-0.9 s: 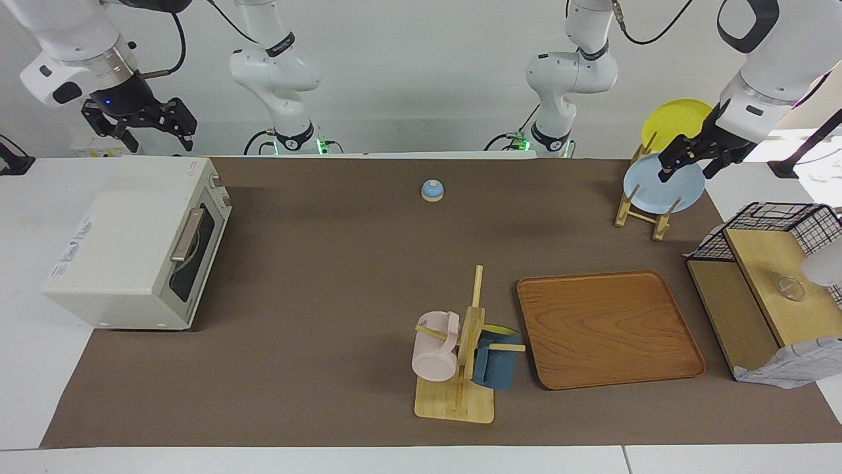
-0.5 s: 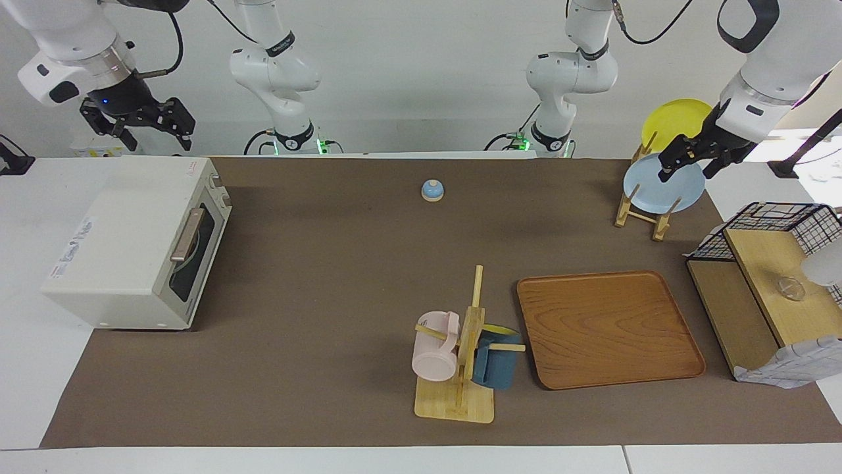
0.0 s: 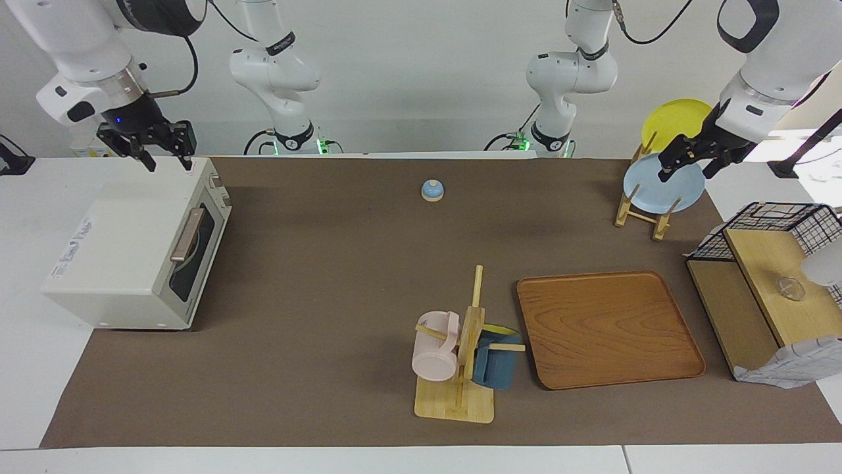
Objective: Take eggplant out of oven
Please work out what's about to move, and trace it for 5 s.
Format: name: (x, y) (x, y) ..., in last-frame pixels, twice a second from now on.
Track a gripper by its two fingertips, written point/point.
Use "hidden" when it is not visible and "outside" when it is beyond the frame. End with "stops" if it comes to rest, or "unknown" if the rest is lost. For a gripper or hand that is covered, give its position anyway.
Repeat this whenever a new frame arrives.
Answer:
toaster oven door: (197, 248) (197, 248) (201, 250) (229, 263) (238, 271) stops
pale green plate: hidden hidden hidden (196, 250) (196, 250) (196, 250) (196, 250) (207, 262) (318, 258) (415, 264) (439, 266)
purple eggplant: hidden hidden hidden (192, 254) (192, 254) (192, 254) (192, 254) (196, 259) (297, 252) (402, 254) (436, 259)
robot's left gripper: (665, 179)/(707, 175) (665, 179)/(707, 175) (665, 179)/(707, 175) (665, 179)/(707, 175) (665, 179)/(707, 175) (665, 179)/(707, 175) (665, 179)/(707, 175) (665, 179)/(707, 175) (665, 179)/(707, 175) (663, 178)/(705, 175) (597, 197)/(637, 196)
robot's right gripper: (154, 170)/(188, 169) (196, 226)/(197, 226) (200, 230)/(200, 230) (261, 276)/(261, 276) (293, 285)/(302, 286) (216, 258)/(239, 263) (218, 261)/(238, 265) (238, 260)/(241, 260) (376, 253)/(377, 254) (467, 274)/(469, 275) (402, 268)/(422, 275)

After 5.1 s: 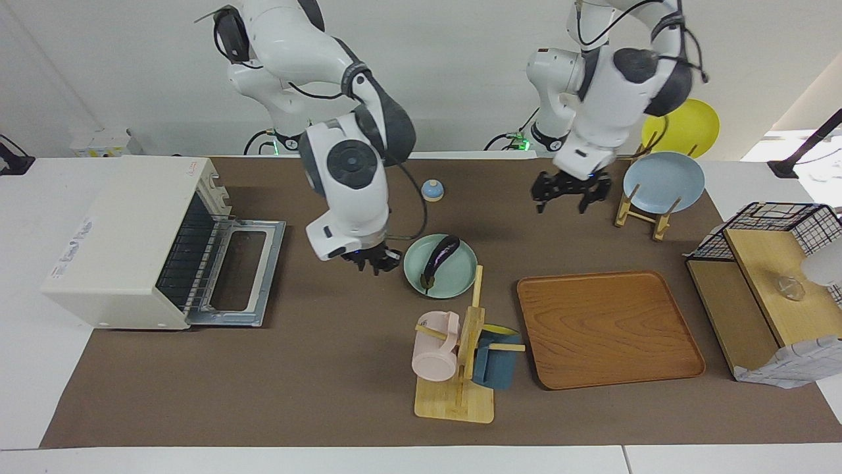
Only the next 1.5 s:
toaster oven door: (238, 273) (238, 273) (231, 268) (209, 254)
purple eggplant: (439, 261) (439, 261) (445, 267) (541, 297)
robot's left gripper: (541, 212)/(579, 211) (427, 243)/(461, 247) (426, 268)/(445, 269) (531, 293)/(544, 293)
robot's right gripper: (362, 268)/(377, 273) (286, 270)/(287, 270) (276, 268)/(277, 268) (197, 229)/(201, 229)

